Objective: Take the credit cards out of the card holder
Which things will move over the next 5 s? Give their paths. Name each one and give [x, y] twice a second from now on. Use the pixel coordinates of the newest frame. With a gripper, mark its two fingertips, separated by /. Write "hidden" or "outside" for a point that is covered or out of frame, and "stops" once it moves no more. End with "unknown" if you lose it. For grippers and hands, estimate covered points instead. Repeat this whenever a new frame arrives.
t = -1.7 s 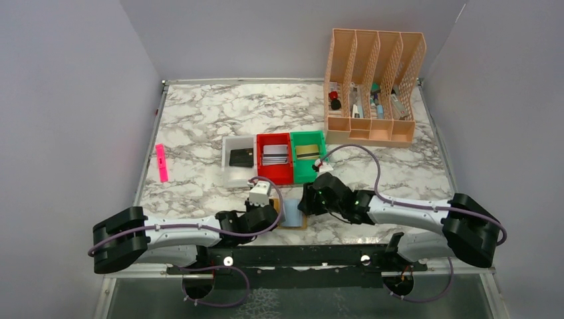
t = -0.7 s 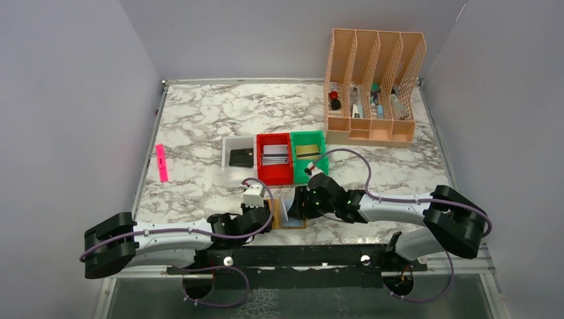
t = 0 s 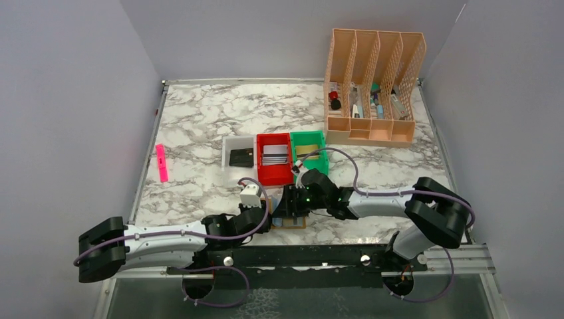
robot's left gripper: [268, 217]/[273, 217] [255, 215]/[264, 214] [248, 209]/[256, 208] [265, 208]/[274, 210] [281, 211]/[290, 213] [279, 213]/[287, 214] [275, 215]/[281, 215] [275, 215]/[278, 215] [266, 212]/[277, 212] [253, 211]/[267, 209] [259, 212]/[264, 211]
robot's right gripper: [273, 215]/[282, 214] [262, 211]/[271, 208] [264, 213]/[270, 211] [277, 204]/[284, 203] [290, 210]/[299, 208] [287, 210]/[293, 209] [286, 211]/[289, 211] [285, 221]/[290, 219] [284, 217]/[290, 217] [284, 217]/[290, 216] [286, 212]/[293, 212]

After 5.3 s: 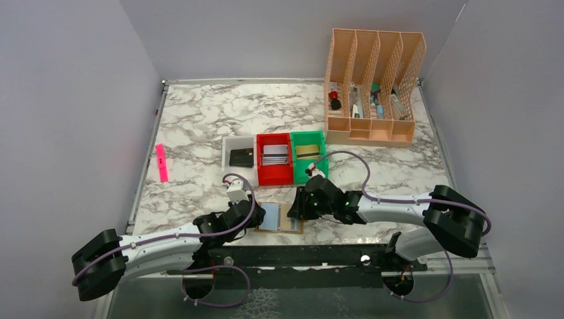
gold credit card: [289, 219] [289, 219] [290, 219] [290, 219] [291, 219] [291, 219] [289, 218] [283, 218] [278, 219] stops
robot's right gripper: [288, 214]/[295, 214] [291, 213]/[298, 213] [290, 214]/[298, 214] [290, 215]/[297, 215] [289, 214]/[298, 213] [290, 213]/[298, 211] [284, 212]/[293, 209] [271, 216]/[279, 213] [278, 216]/[287, 214] [277, 219]/[285, 217] [276, 221]/[283, 219]

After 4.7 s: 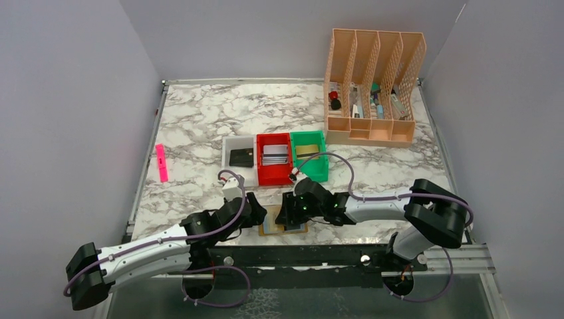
gold credit card: [274, 219] [275, 219] [277, 219] [277, 220] [282, 220] [283, 220] stops
robot's left gripper: [254, 213]/[266, 211] [262, 217]/[269, 217] [267, 218]/[268, 218] [267, 219]/[267, 219] [267, 219]/[267, 219] [266, 215]/[274, 215] [276, 220]/[281, 220] [277, 219]/[280, 219] stops
robot's right gripper: [276, 221]/[284, 219] [277, 221]/[283, 220] [280, 222]/[285, 222] [283, 224]/[283, 224] [287, 222]/[288, 222] [288, 224]/[289, 224] [288, 224]/[288, 224] [291, 223]/[292, 223] stops

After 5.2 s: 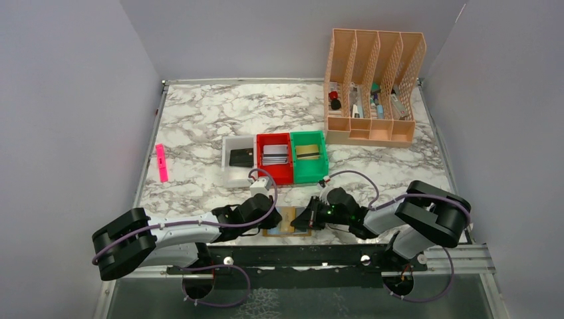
gold credit card: [287, 220] [292, 220] [295, 219] [299, 217] [314, 190] hidden hidden [307, 153] hidden hidden hidden
robot's left gripper: [281, 218]/[282, 218] [280, 218]/[282, 218] [280, 218]/[281, 218] [280, 218]/[281, 218] [271, 215]/[282, 216] [256, 202]/[277, 203] [250, 206]/[270, 207] stops
robot's right gripper: [292, 223]/[292, 223] [298, 222]/[298, 222] [296, 220]/[299, 221] [298, 219]/[298, 219] [316, 195]/[316, 195] [311, 162]/[311, 162] [304, 155]/[304, 155] [309, 153]/[309, 153] [308, 150]/[308, 150] [306, 151]/[311, 142] [308, 150]/[320, 142]

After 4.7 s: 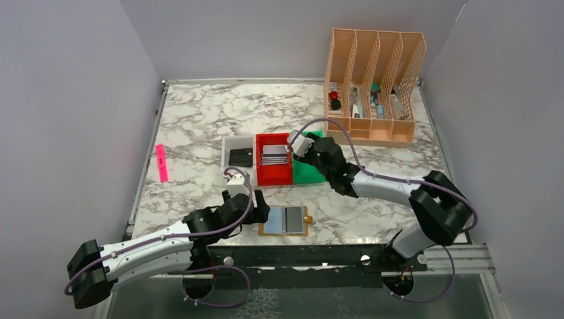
black credit card: [294, 219] [294, 219] [294, 219] [294, 219] [294, 219] [292, 219] [291, 219] [288, 219] [284, 219] stops
robot's left gripper: [249, 207]/[269, 208] [258, 207]/[275, 208] [275, 212]/[288, 214] [279, 215]/[291, 217] [283, 216]/[292, 218] [284, 218]/[290, 219] [285, 217]/[288, 217] [282, 218]/[282, 218] [278, 217]/[278, 217] stops
robot's right gripper: [307, 147]/[314, 137] [304, 174]/[313, 169] [303, 213]/[308, 212] [300, 223]/[304, 222] [299, 224]/[302, 223] [300, 223]/[301, 223] [300, 222]/[300, 222] [298, 221]/[299, 221] [299, 219]/[299, 219] [287, 217]/[290, 216] [285, 216]/[289, 216]

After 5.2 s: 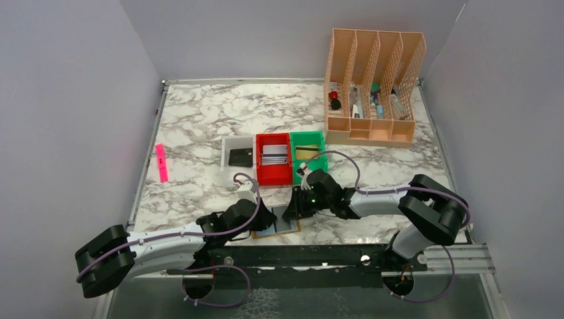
black credit card: [281, 219] [281, 219] [281, 219] [279, 219] [277, 219] [277, 219] [276, 219] [276, 219] [273, 219] [271, 218] [266, 218]

